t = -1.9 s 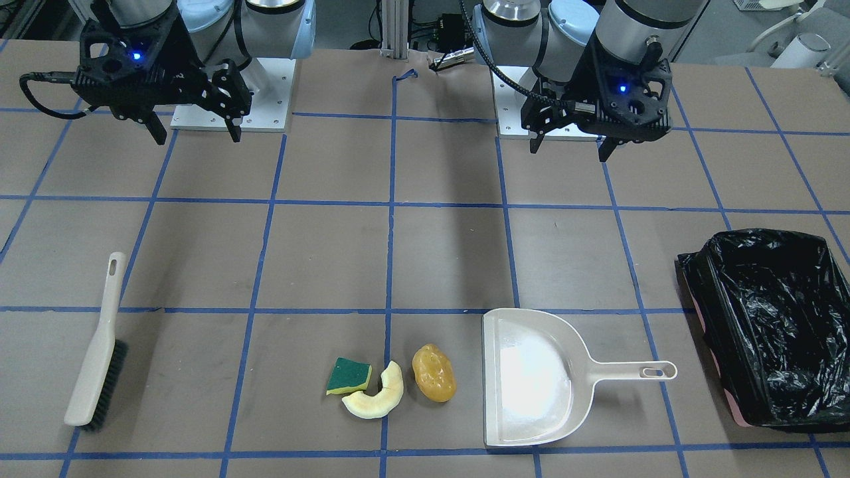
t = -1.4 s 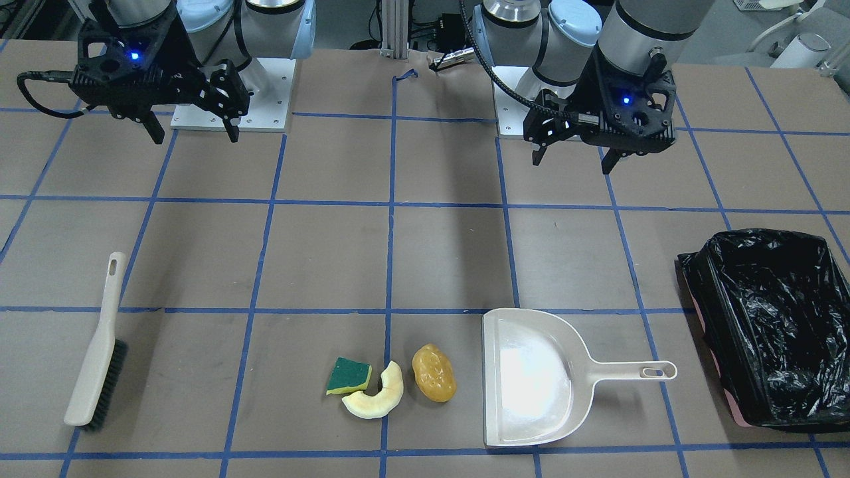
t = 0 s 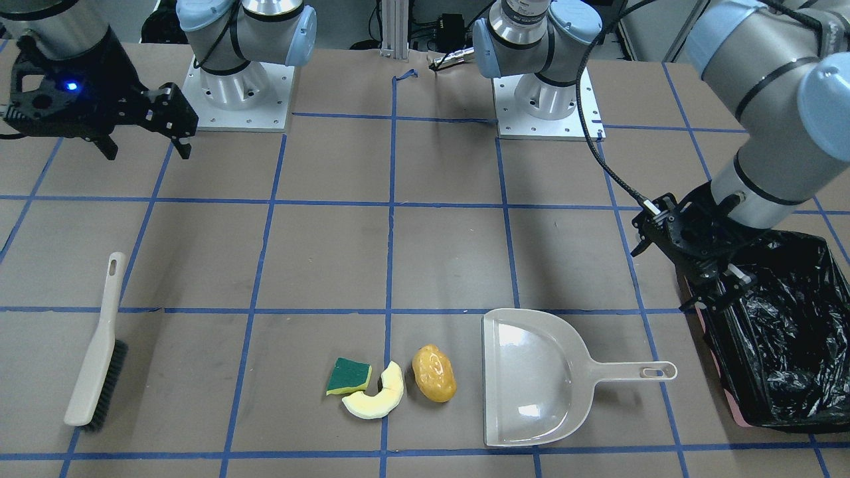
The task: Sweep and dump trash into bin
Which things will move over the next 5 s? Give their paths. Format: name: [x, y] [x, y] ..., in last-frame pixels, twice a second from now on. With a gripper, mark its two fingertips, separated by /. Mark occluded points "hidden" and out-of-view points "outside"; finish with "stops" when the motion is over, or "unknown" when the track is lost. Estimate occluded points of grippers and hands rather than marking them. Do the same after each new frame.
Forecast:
white hand brush: [98, 349] [98, 349] [98, 349] [98, 349] [98, 349] [98, 349] [98, 349] [98, 349] [113, 351] [156, 355] [199, 360]
robot's left gripper: [664, 334]/[634, 280] [643, 377]/[628, 322] [635, 398]/[621, 344] [634, 400]/[619, 347] [636, 398]/[620, 347] [635, 388]/[625, 355] [635, 381]/[629, 362] [616, 379]/[612, 361] [615, 379]/[611, 360] [622, 382]/[618, 363] [623, 383]/[619, 364]
robot's right gripper: [146, 175]/[80, 174] [110, 222]/[46, 224] [127, 256]/[68, 259] [137, 271]/[82, 275] [143, 283]/[91, 286] [139, 285]/[92, 287] [136, 285]/[97, 285] [135, 286]/[102, 285] [126, 289]/[108, 288] [131, 290]/[116, 290] [194, 299]/[179, 300]

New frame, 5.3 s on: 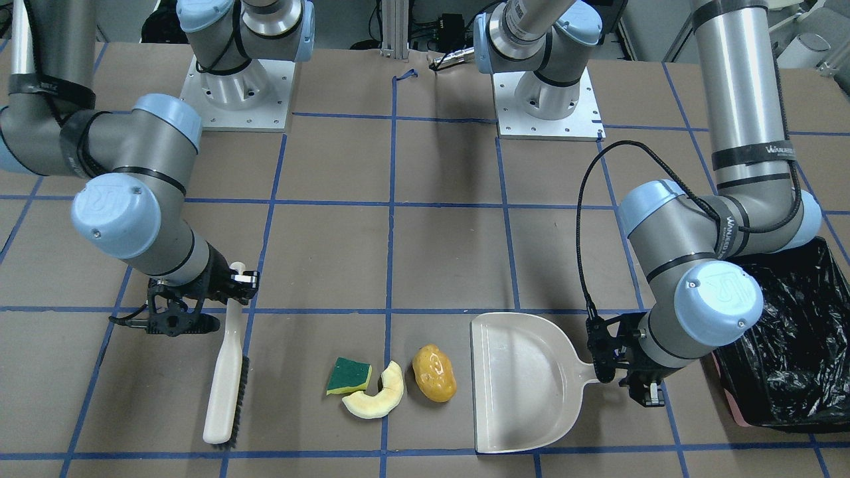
white hand brush: [227, 362] [265, 360] [302, 358] [340, 356] [381, 368] [418, 368] [456, 366] [493, 364] [504, 367] [502, 369] [491, 368]
green and yellow sponge: [349, 377] [355, 378] [361, 378] [367, 378] [408, 387] [447, 385] [485, 383] [524, 380] [537, 383] [536, 385] [525, 383]
pale yellow curved fruit slice: [377, 397] [379, 398] [381, 399] [382, 400] [422, 410] [458, 415] [493, 418] [529, 422] [535, 421] [533, 419] [526, 417]
orange-brown potato: [433, 373] [433, 373] [433, 373] [433, 373] [463, 372] [484, 363] [503, 353] [522, 342] stops
robot's right gripper: [243, 299]/[229, 300] [296, 299]/[282, 298] [334, 291]/[321, 290] [362, 294]/[349, 293] [402, 303]/[388, 301] [440, 302]/[427, 301] [477, 301]/[463, 300] [507, 294]/[493, 294] [525, 293]/[511, 292] [520, 287]/[505, 286] [515, 286]/[500, 286]

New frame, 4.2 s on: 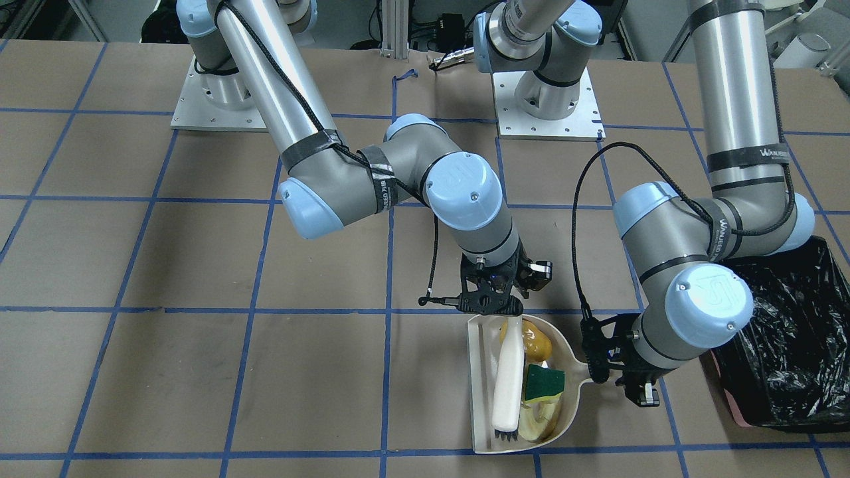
white hand brush: [509, 369] [497, 369] [485, 368] [486, 364] [497, 357] [496, 356] [495, 356] [494, 354] [496, 346] [497, 338] [499, 331]
green and yellow sponge: [542, 385] [531, 384] [519, 383] [519, 378] [529, 371] [526, 371] [523, 372] [520, 371] [520, 370] stops
pale yellow curved fruit slice: [537, 420] [530, 418] [523, 416] [520, 415] [522, 414] [522, 414] [522, 414] [522, 414] [519, 414] stops
robot's right gripper: [525, 292]/[510, 291] [517, 285]/[503, 284] [509, 289]/[494, 288] [494, 287]/[480, 286] [510, 281]/[495, 280] [502, 283]/[488, 283] [502, 284]/[487, 284] [495, 287]/[481, 287] [483, 295]/[469, 295] [496, 279]/[483, 278] [515, 265]/[501, 263]

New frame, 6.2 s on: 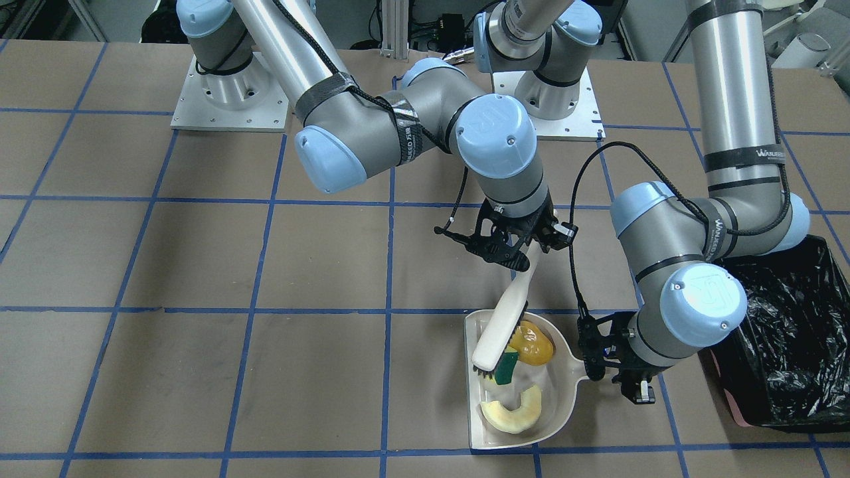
white hand brush: [506, 316] [459, 312] [413, 308] [339, 311] [190, 334] [126, 340] [107, 349] [95, 357] stops
white dustpan: [533, 378] [535, 379] [536, 380] [545, 381] [571, 381] [632, 365] [712, 323] [774, 288] [814, 269] [825, 272] [835, 275]
green and yellow sponge: [502, 366] [503, 367] [505, 368] [513, 369] [540, 370] [601, 353] [683, 315] [753, 282] [799, 264] [811, 267] [824, 271]
pale yellow curved fruit slice: [514, 413] [517, 414] [520, 416] [530, 417] [559, 417] [623, 402] [705, 361] [772, 324] [813, 304] [819, 307] [824, 310]
orange-brown potato: [529, 343] [530, 343] [532, 344] [539, 343] [563, 340] [620, 319] [700, 280] [769, 251] [815, 236] [828, 239] [842, 242]
robot's left gripper: [616, 380]/[612, 361] [616, 380]/[612, 361] [616, 380]/[612, 362] [629, 381]/[624, 362] [657, 373]/[650, 354] [724, 351]/[714, 331] [800, 320]/[789, 300] outside outside outside outside
robot's right gripper: [546, 246]/[533, 241] [562, 240]/[548, 234] [510, 240]/[496, 233] [387, 250]/[373, 244] [229, 270]/[214, 265] [158, 278]/[143, 274] [138, 287]/[123, 285] [120, 292]/[104, 291] [118, 298]/[103, 298] stops

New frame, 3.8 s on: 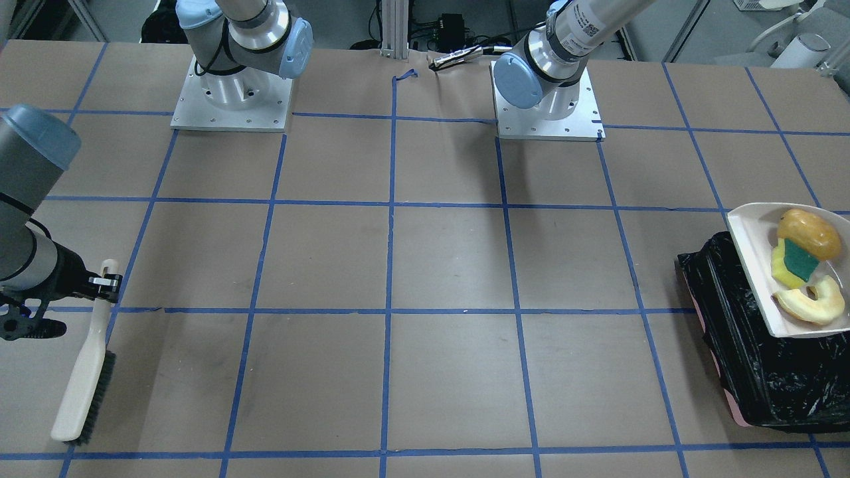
white hand brush: [88, 361] [90, 361] [92, 361] [96, 360] [100, 357] stops
white dustpan: [810, 268] [821, 271] [832, 274] [839, 277] [836, 278] [833, 281] [837, 286] [840, 290] stops
green and yellow sponge: [794, 263] [807, 266] [819, 270] [827, 273] [822, 276] [818, 280] [825, 285] [830, 289] hidden hidden hidden
pale yellow curved fruit slice: [811, 303] [817, 306] [822, 309] [826, 311] [824, 312] [823, 314] [827, 320] [830, 324] hidden hidden hidden
orange-brown potato: [810, 235] [824, 238] [837, 241] [844, 243] [834, 245] [825, 246] [831, 251] [824, 256] [761, 268] [732, 274] [732, 274]
robot's right gripper: [117, 297]/[102, 296] [120, 299]/[106, 298] [121, 299]/[106, 298] [121, 300]/[106, 299] [122, 301]/[103, 301] [124, 308]/[72, 306] [100, 290]/[38, 287] [95, 232]/[23, 230] [176, 219]/[101, 221] [235, 208]/[164, 214] [241, 194]/[169, 202]

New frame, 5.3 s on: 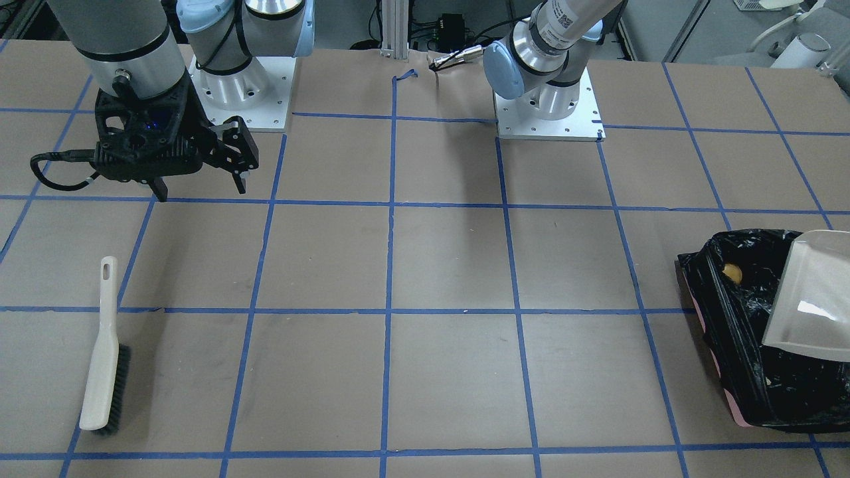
white dustpan: [831, 295] [800, 291] [726, 320] [653, 350] [599, 366] [570, 364] [541, 362] [541, 362] [541, 363] [542, 367] [544, 371]
robot's left gripper: outside outside outside [761, 361]/[752, 339] [685, 361]/[677, 341] [639, 362]/[634, 343] [625, 363]/[621, 344] [626, 364]/[622, 346] [624, 364]/[620, 345] [628, 369]/[623, 350] [628, 371]/[623, 351]
robot's right gripper: [242, 191]/[171, 198] [243, 189]/[171, 195] [242, 188]/[171, 192] [241, 188]/[171, 189] [234, 181]/[164, 181] [233, 178]/[163, 177] [233, 178]/[164, 177] [234, 178]/[164, 178] [234, 180]/[165, 180] [234, 181]/[165, 180] [228, 182]/[157, 181]

